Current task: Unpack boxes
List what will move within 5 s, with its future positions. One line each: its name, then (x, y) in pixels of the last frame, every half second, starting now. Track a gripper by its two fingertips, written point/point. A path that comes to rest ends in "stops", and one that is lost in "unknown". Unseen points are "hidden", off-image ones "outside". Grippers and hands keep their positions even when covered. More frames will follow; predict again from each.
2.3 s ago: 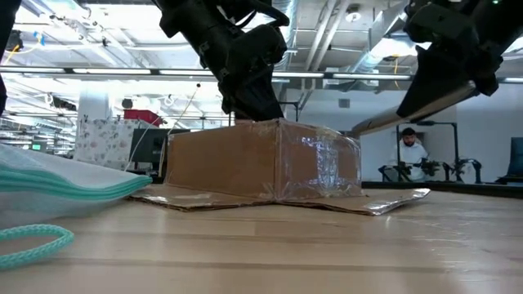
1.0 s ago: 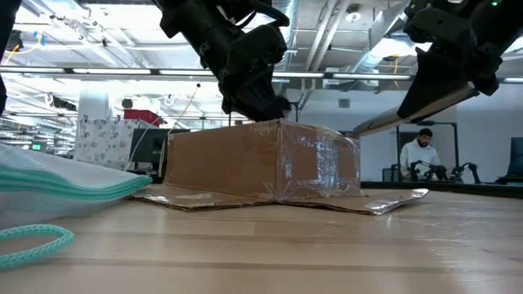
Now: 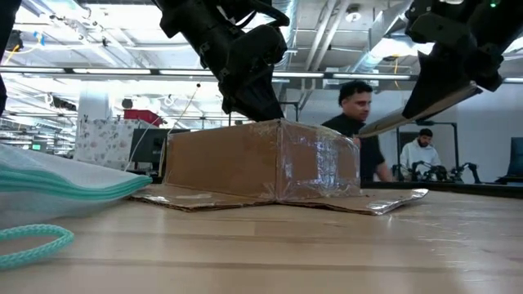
cardboard box: (265, 165) (265, 165) (265, 165) (245, 165) (220, 166) (196, 165) (190, 165) (187, 167) (189, 167) (186, 167) (194, 167)
gray utility knife: (418, 111) (414, 111) (410, 110) (389, 116) (364, 123) (346, 123) (338, 125) (335, 125) (333, 127) (330, 125) (336, 112)
white mesh bag with teal trim: (56, 189) (56, 189) (56, 189) (54, 189) (53, 189) (45, 187) stops
robot's left gripper: (279, 128)/(282, 125) (279, 128)/(282, 125) (280, 128)/(282, 125) (279, 128)/(282, 125) (278, 129)/(281, 126) (260, 98)/(260, 95) (215, 97)/(209, 95) (217, 122)/(211, 124) (232, 126)/(228, 128) (231, 127)/(228, 128) (227, 129)/(224, 130)
robot's right gripper: (407, 115)/(414, 118) (404, 114)/(411, 117) (400, 114)/(407, 117) (382, 120)/(390, 123) (353, 127)/(361, 129) (338, 128)/(345, 129) (331, 129)/(337, 130) (329, 129)/(335, 130) (328, 129)/(333, 131) (327, 128)/(330, 130) (327, 121)/(327, 124)

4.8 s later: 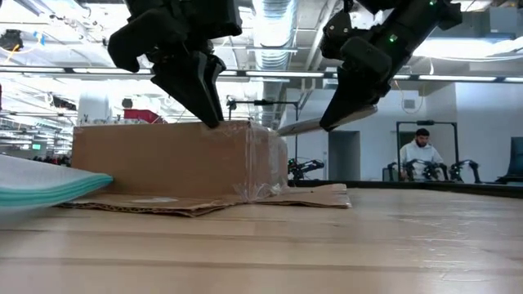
cardboard box: (184, 167) (209, 166) (211, 165) (212, 164) (214, 163) (214, 163) (212, 163) (204, 164) (206, 165) (230, 161) (231, 161)
gray utility knife: (327, 122) (350, 98) (371, 123) (392, 149) (413, 174) (439, 193) (459, 207) stops
crumpled tape scrap: hidden (279, 114) (297, 143) (314, 171) (331, 199) (357, 196) (378, 193) stops
robot's left gripper: (227, 129)/(224, 130) (227, 129)/(224, 131) (228, 131)/(226, 133) (223, 79)/(224, 78) (195, 106)/(197, 106) (173, 125)/(175, 126) (167, 129)/(169, 131) (162, 134)/(163, 135) (155, 137)/(156, 136) (200, 103)/(200, 99) (169, 129)/(172, 130)
robot's right gripper: (326, 121)/(326, 124) (353, 105)/(347, 113) (350, 112)/(349, 118) (373, 142)/(373, 148) (410, 180)/(409, 187) (486, 187)/(475, 208) (280, 71)/(296, 113) (208, 92)/(220, 134) (228, 109)/(242, 141) (295, 85)/(309, 107) (284, 151)/(304, 167)

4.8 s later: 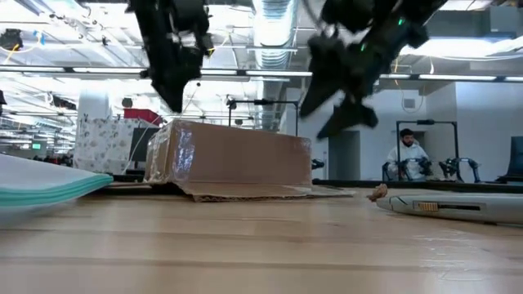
cardboard box: (230, 161) (234, 160) (262, 161) (284, 163) stops
gray utility knife: (459, 207) (459, 207) (459, 207) (459, 207) (459, 207) (459, 207) (459, 207) (460, 154) (437, 55) (314, 71) (290, 112)
crumpled tape scrap: (378, 193) (378, 193) hidden hidden hidden hidden hidden hidden (344, 67) (261, 69) (235, 115)
robot's left gripper: (180, 106)/(183, 107) (160, 154)/(163, 153) (178, 151)/(180, 148) (175, 137)/(176, 130) (177, 140)/(178, 136) (179, 140)/(179, 135) (174, 141)/(174, 137) (175, 141)/(175, 137) (209, 106)/(208, 100) (252, 29)/(250, 24) (254, 46)/(253, 43)
robot's right gripper: (301, 115)/(317, 135) (284, 157)/(303, 169) (318, 140)/(333, 147) (345, 134)/(358, 139) (422, 78)/(430, 104) (454, 183)/(459, 201) (465, 247)/(461, 240) (494, 227)/(487, 226) (431, 46)/(426, 67) (297, 59)/(300, 72) (271, 85)/(279, 110)

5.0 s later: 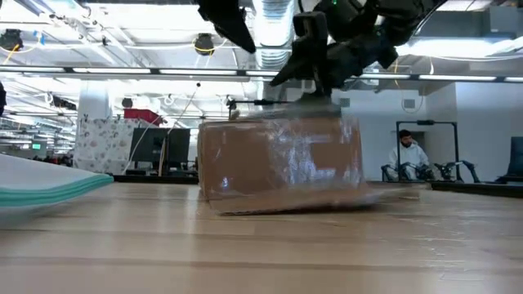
cardboard box: (284, 165) (285, 166) (286, 167) (292, 166) (294, 167) (297, 167) (301, 165) stops
gray utility knife: (290, 112) (287, 117) (285, 123) (291, 121) (296, 119) (299, 104) (301, 79) (298, 56) (295, 42) (296, 45) (298, 48)
crumpled tape scrap: (235, 115) (232, 118) (231, 121) (239, 119) (247, 118) (250, 106) (249, 84) (248, 65) (248, 55) stops
robot's left gripper: (254, 46)/(253, 43) (263, 89)/(261, 86) (270, 123)/(272, 119) (284, 123)/(288, 118) (290, 107)/(299, 95) (271, 132)/(280, 126) (280, 122)/(285, 113) (283, 65)/(283, 50) (283, 48)/(282, 32) stops
robot's right gripper: (271, 85)/(279, 110) (301, 51)/(306, 79) (324, 52)/(329, 75) (331, 64)/(336, 84) (334, 70)/(333, 83) (336, 72)/(334, 84) (343, 71)/(337, 81) (359, 37)/(347, 45) (317, 36)/(307, 40) (306, 36)/(305, 37) (308, 34)/(305, 36)

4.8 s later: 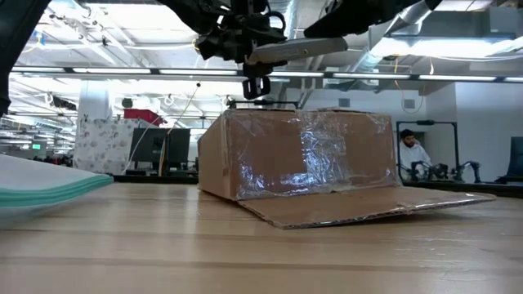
gray utility knife: (297, 50) (299, 46) (297, 44) (300, 52) (304, 72) (304, 91) (303, 107) (306, 117) hidden hidden hidden
crumpled tape scrap: (250, 60) (249, 54) (249, 54) (258, 67) (266, 91) (265, 104) hidden hidden hidden hidden hidden
robot's left gripper: (284, 53)/(283, 37) (284, 50)/(282, 35) (284, 51)/(282, 35) (285, 55)/(283, 39) (260, 109)/(267, 91) (266, 84)/(268, 84) (269, 86)/(277, 83) (270, 85)/(279, 82) (275, 104)/(285, 101) (266, 136)/(276, 134) (275, 127)/(279, 126)
robot's right gripper: (306, 35)/(304, 36) (312, 36)/(305, 39) (314, 49)/(308, 51) (314, 50)/(311, 50) (329, 67)/(327, 70) (310, 91)/(309, 97) (301, 107)/(302, 115) (301, 99)/(303, 120) (319, 69)/(315, 83) (327, 75)/(322, 89) (343, 71)/(335, 84)

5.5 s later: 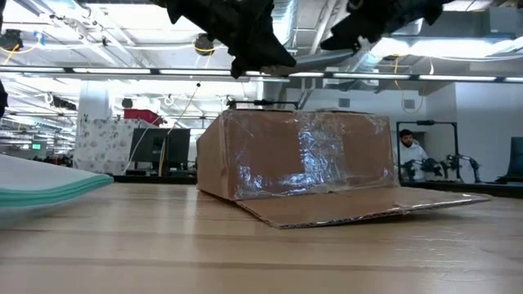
cardboard box: (301, 165) (301, 165) (301, 165) (301, 165) (301, 165) (301, 165) (306, 165) (327, 163) (356, 159) (373, 157) (373, 157)
gray utility knife: (313, 62) (315, 60) (313, 54) (311, 51) (326, 56) (363, 50) (409, 30) hidden hidden hidden hidden
crumpled tape scrap: (272, 70) (273, 67) (273, 60) (272, 57) (286, 70) (319, 72) (352, 62) hidden hidden hidden hidden
robot's left gripper: (289, 69)/(292, 63) (290, 66)/(293, 60) (292, 56)/(295, 49) (292, 55)/(295, 49) (291, 56)/(294, 49) (242, 103)/(250, 100) (217, 137)/(222, 133) (217, 129)/(226, 116) (308, 5)/outside outside (263, 77)/(275, 60)
robot's right gripper: (331, 31)/(322, 45) (316, 42)/(305, 57) (317, 44)/(306, 59) (315, 40)/(305, 53) (315, 47)/(310, 55) (363, 36)/(359, 45) (404, 32)/(401, 46) (457, 6)/(448, 24) outside outside outside

